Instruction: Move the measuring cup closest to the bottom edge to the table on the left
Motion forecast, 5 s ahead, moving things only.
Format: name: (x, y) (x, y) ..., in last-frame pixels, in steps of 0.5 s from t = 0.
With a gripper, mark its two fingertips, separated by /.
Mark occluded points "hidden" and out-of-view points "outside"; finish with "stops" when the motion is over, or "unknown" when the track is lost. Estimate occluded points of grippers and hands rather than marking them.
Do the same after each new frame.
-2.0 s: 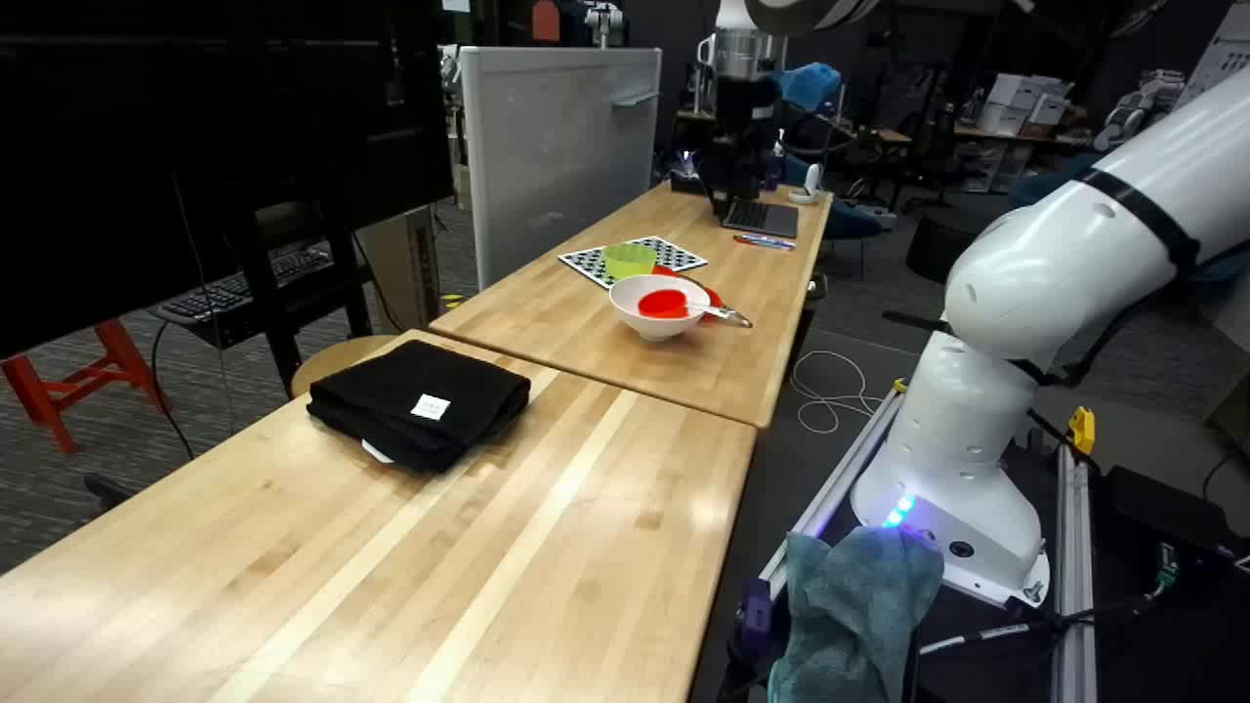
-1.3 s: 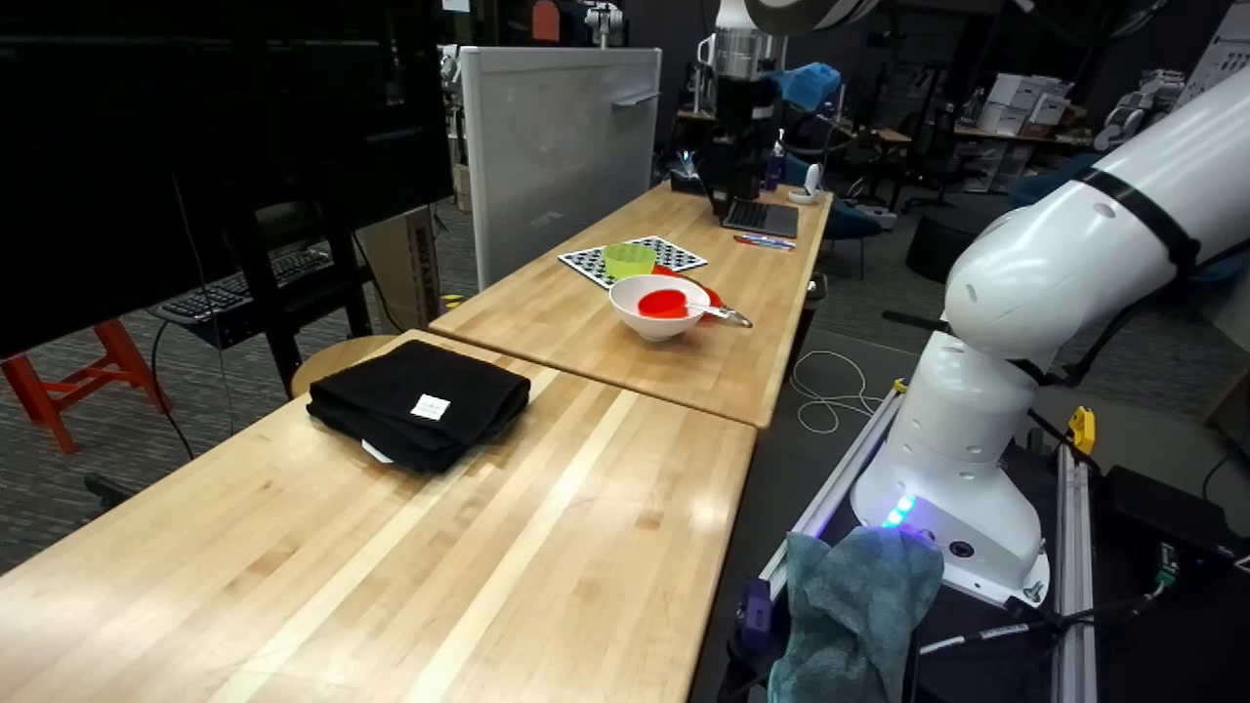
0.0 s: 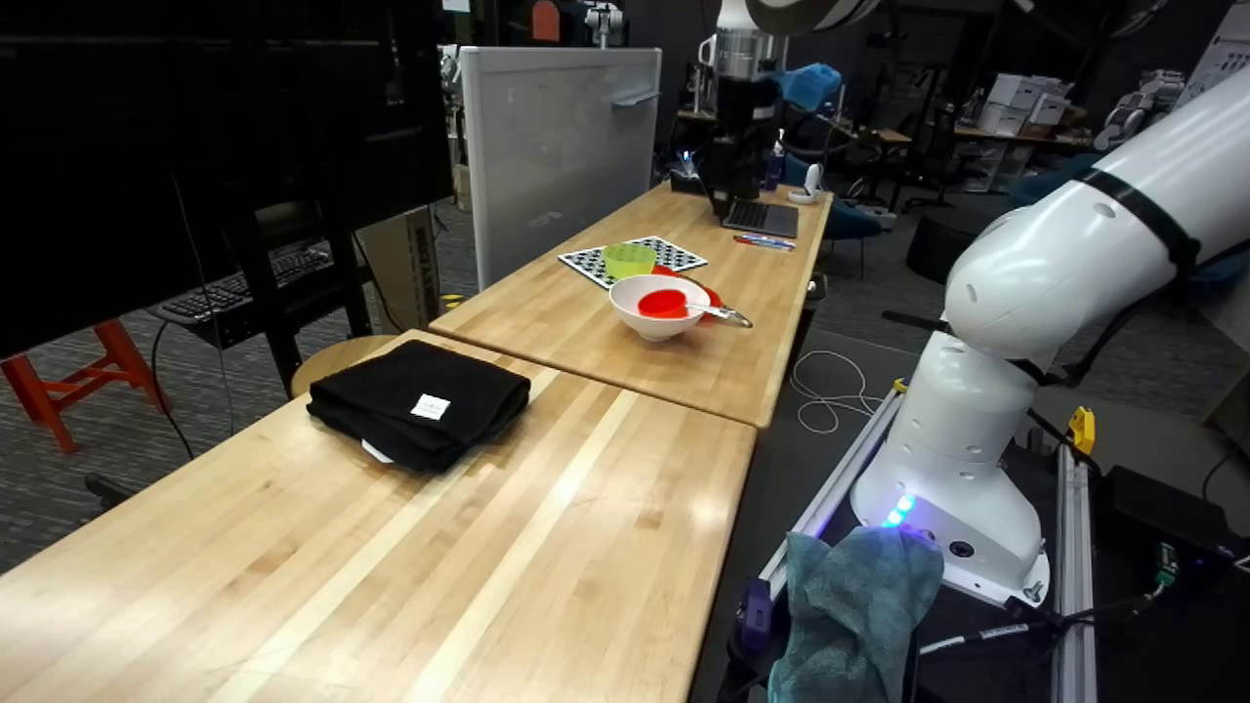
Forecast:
gripper: (740, 197)/(721, 216) (750, 195)/(729, 211) (766, 193)/(747, 206) (759, 190)/(747, 206) (760, 195)/(753, 213) (757, 219)/(750, 233) (744, 253)/(735, 267) (734, 277)/(723, 292) (733, 288)/(721, 303) (737, 295)/(724, 310) (734, 306)/(722, 320)

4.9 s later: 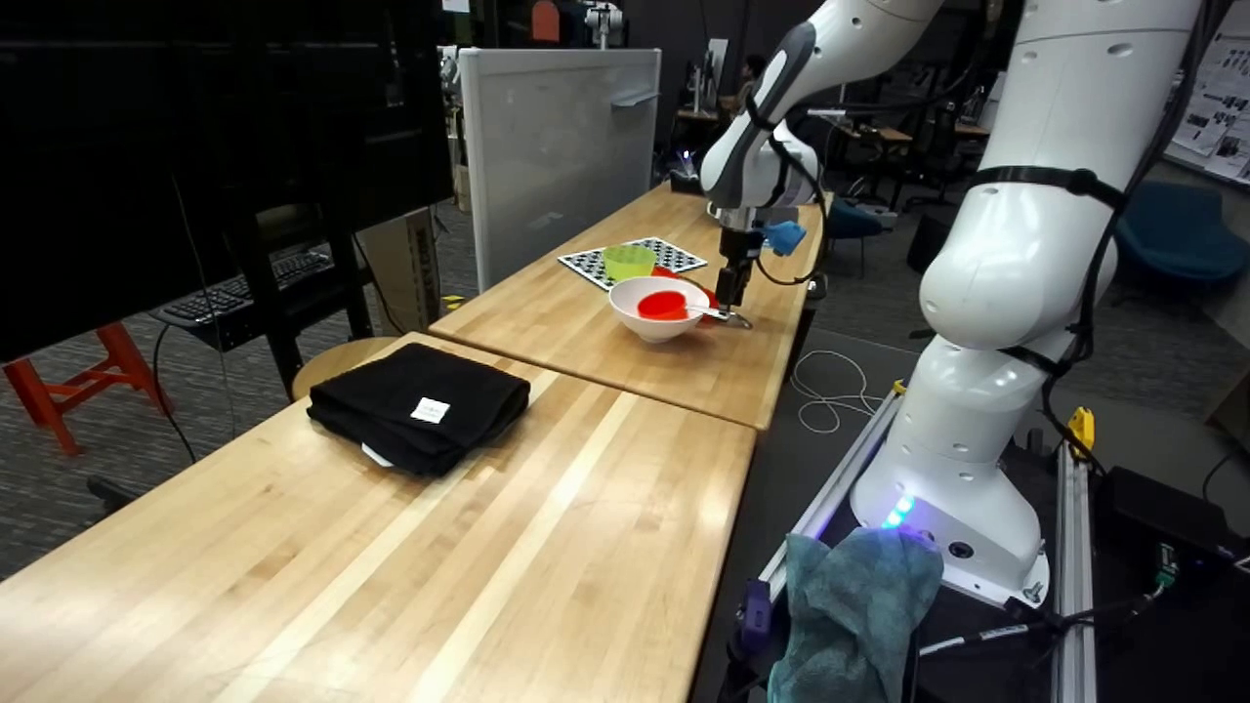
red measuring cup with metal handle: (713, 309) (713, 307) (712, 305) (709, 299) (704, 279) (697, 249) (678, 221) (659, 221) (645, 247) (644, 294) (647, 327)
gripper: (734, 305)/(722, 319) (734, 309)/(724, 323) (732, 309)/(727, 314) (726, 311)/(724, 313) (721, 298)/(719, 301) (716, 262)/(714, 264) (701, 230)/(699, 232) (681, 231)/(678, 234) (669, 257)/(667, 261) (669, 305)/(667, 309) (674, 340)/(672, 345)

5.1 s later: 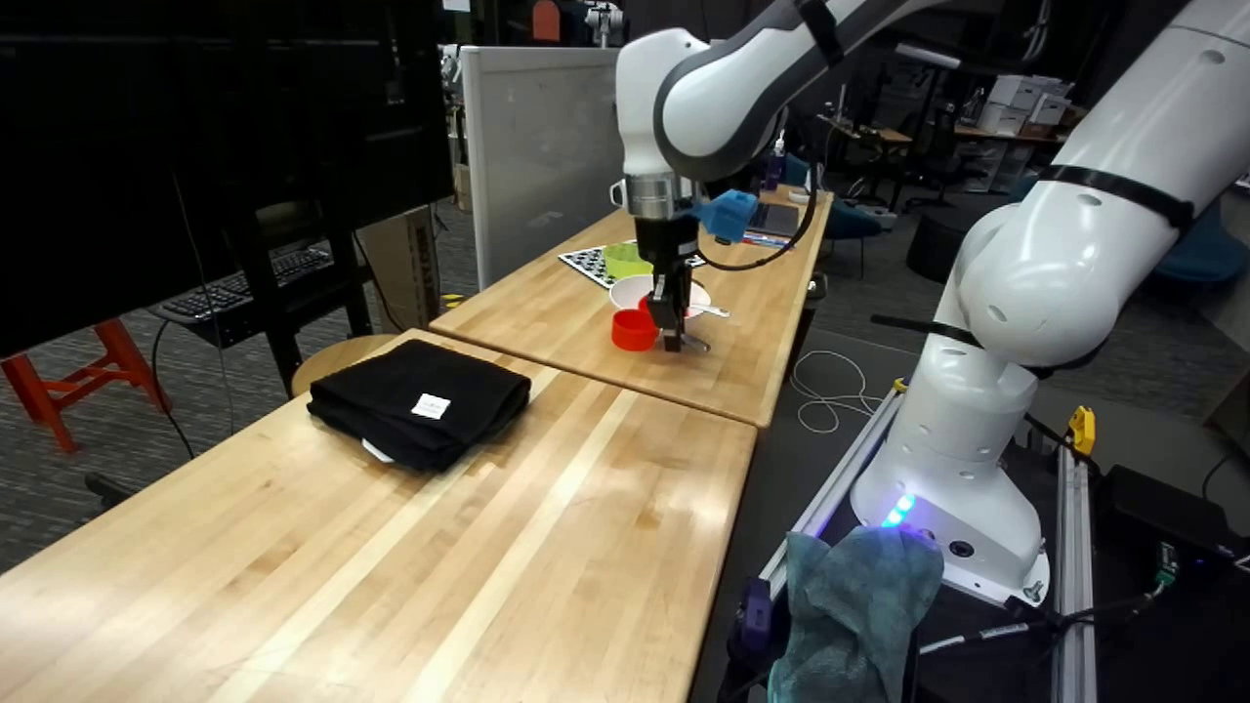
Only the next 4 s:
red measuring cup with metal handle: (649, 334) (653, 352) (657, 372) (658, 395) stops
gripper: (676, 346)/(673, 350) (682, 363)/(679, 368) (684, 383)/(681, 388) (689, 381)/(679, 401) (687, 369)/(672, 398) (671, 357)/(657, 388) (655, 333)/(637, 365) (647, 283)/(626, 312) (690, 208)/(663, 228)

